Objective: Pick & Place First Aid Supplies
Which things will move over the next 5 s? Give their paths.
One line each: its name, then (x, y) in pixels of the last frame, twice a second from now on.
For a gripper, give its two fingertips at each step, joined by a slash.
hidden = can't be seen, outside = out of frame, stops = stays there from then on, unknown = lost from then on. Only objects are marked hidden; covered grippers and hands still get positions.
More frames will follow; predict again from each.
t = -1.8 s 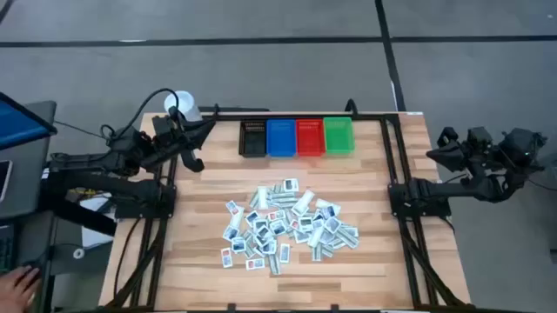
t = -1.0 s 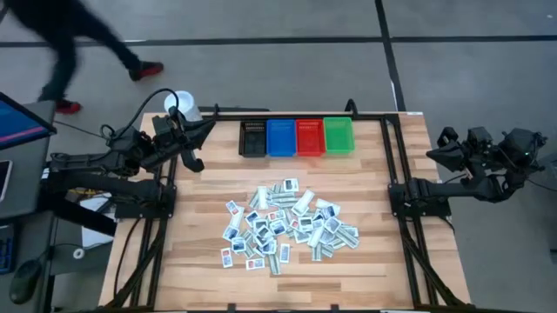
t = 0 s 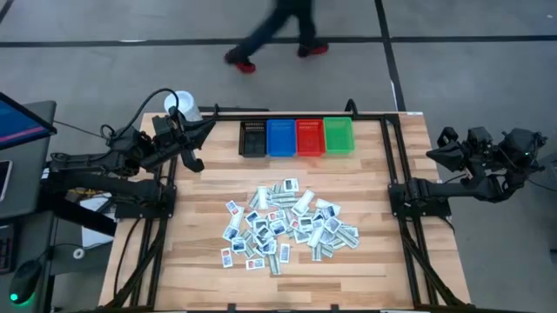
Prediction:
robot's left gripper: (215, 120)/(215, 121) (215, 120)/(215, 121) (215, 120)/(215, 121) (215, 120)/(215, 121) (215, 120)/(215, 121) (214, 118)/(214, 119) (213, 115)/(213, 116) (237, 132)/(237, 133) (241, 142)/(241, 143) (244, 165)/(244, 166) (240, 169)/(239, 170)
robot's right gripper: (423, 155)/(423, 155) (423, 155)/(423, 155) (423, 155)/(423, 155) (423, 155)/(423, 155) (423, 155)/(423, 155) (427, 133)/(427, 133) (458, 94)/(458, 94) (425, 99)/(425, 99) (375, 118)/(375, 118) (350, 150)/(350, 150) (336, 161)/(336, 161)

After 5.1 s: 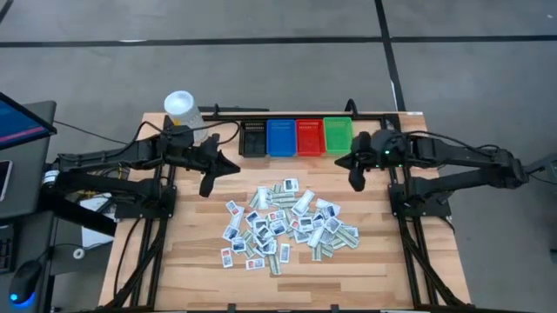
robot's left gripper: (240, 169)/(239, 170) (240, 168)/(240, 170) (246, 168)/(246, 170) (252, 180)/(252, 182) (265, 191)/(264, 192) stops
robot's right gripper: (335, 162)/(335, 162) (329, 176)/(329, 175) (334, 194)/(335, 189) (341, 214)/(342, 209) (347, 235)/(347, 229) (349, 258)/(349, 252) (351, 257)/(352, 252) (350, 244)/(351, 239) (345, 247)/(346, 242) (345, 249)/(347, 244) (349, 245)/(350, 239)

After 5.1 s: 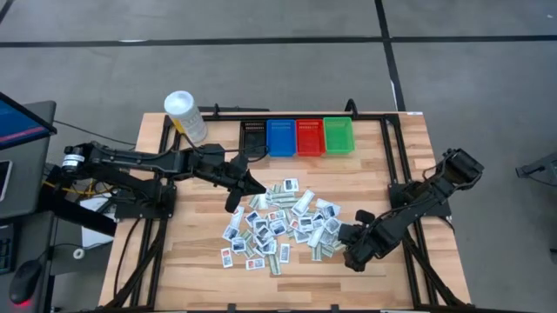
white wrapped adhesive bandage: (345, 237) (345, 237) (345, 237) (345, 238) (344, 237) (344, 236) hidden (325, 210) (310, 188) (306, 158) (303, 118)
robot's left gripper: (265, 190)/(265, 191) (265, 190)/(265, 191) (265, 190)/(265, 191) (265, 190)/(265, 191) (265, 193)/(265, 194) (265, 193)/(265, 194) (265, 192)/(265, 194) (265, 193)/(265, 194) (259, 196)/(258, 197) (250, 177)/(250, 178) (247, 137)/(247, 138)
robot's right gripper: (349, 244)/(350, 238) (348, 244)/(349, 239) (350, 244)/(351, 239) (350, 242)/(351, 237) (350, 242)/(350, 242) (349, 244)/(349, 244) (342, 239)/(342, 239) (321, 214)/(321, 214) (311, 197)/(311, 197) (303, 164)/(303, 164) (303, 123)/(303, 123)

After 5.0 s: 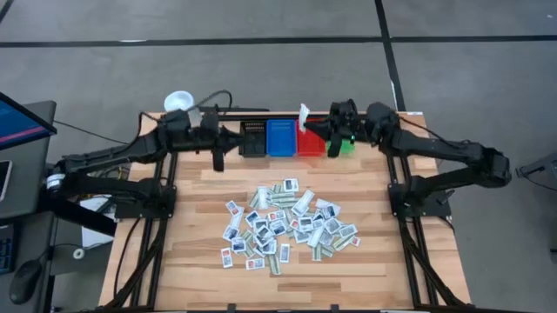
white wrapped adhesive bandage: (303, 118) (295, 118) (288, 129) (286, 134) (284, 143) (282, 149) (281, 153) (281, 156) (281, 157) (279, 155) (277, 152)
robot's left gripper: (247, 137)/(247, 138) (258, 128)/(257, 129) (266, 127)/(265, 129) (273, 132)/(271, 135) (277, 135)/(275, 139) (280, 142)/(277, 147) (281, 145)/(279, 149) stops
robot's right gripper: (303, 123)/(303, 123) (296, 123)/(296, 123) (290, 132)/(290, 132) (288, 136)/(288, 136) (287, 148)/(287, 148) (285, 153)/(285, 153) (285, 157)/(285, 157) (285, 158)/(285, 158) (285, 159)/(285, 159) (287, 162)/(283, 158) (289, 164)/(281, 157)

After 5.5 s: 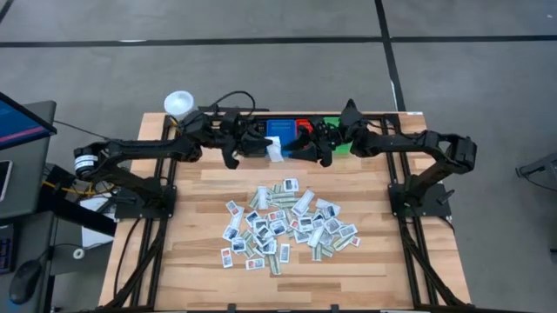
white wrapped adhesive bandage: (274, 149) (263, 139) (251, 129) (250, 127) (252, 127) (254, 127) hidden (259, 132) stops
robot's left gripper: (271, 141)/(271, 141) (254, 131)/(254, 131) (250, 121)/(250, 122) (251, 120)/(252, 121) (247, 113)/(247, 114) (256, 124)/(257, 124) (262, 126)/(263, 126) (258, 121)/(259, 123) (255, 121)/(258, 125) (249, 116)/(252, 121) (247, 132)/(249, 136)
robot's right gripper: (289, 154)/(283, 148) (295, 140)/(300, 133) (320, 153)/(326, 144) (306, 148)/(312, 139) (304, 136)/(310, 127) (301, 139)/(307, 130) (299, 142)/(306, 134) (299, 143)/(305, 134) (299, 143)/(306, 135) (299, 158)/(303, 149) (302, 171)/(304, 161)

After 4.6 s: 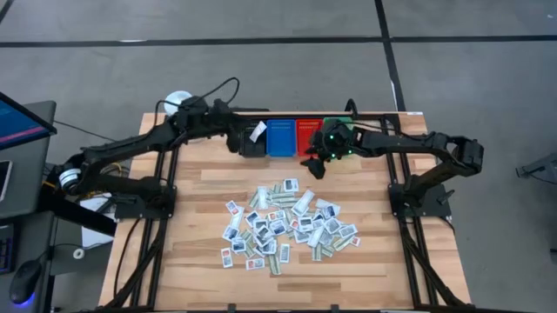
robot's left gripper: (250, 119)/(252, 124) (248, 134)/(249, 138) (251, 156)/(252, 160) (249, 182)/(250, 186) (258, 167)/(259, 171) stops
robot's right gripper: (300, 164)/(303, 154) (304, 175)/(307, 165) (315, 198)/(319, 189) (303, 195)/(311, 188) (296, 195)/(304, 190) (300, 205)/(308, 198) (310, 199)/(315, 195) (313, 193)/(316, 190) (308, 195)/(316, 186) (310, 201)/(318, 192) (310, 196)/(315, 191)

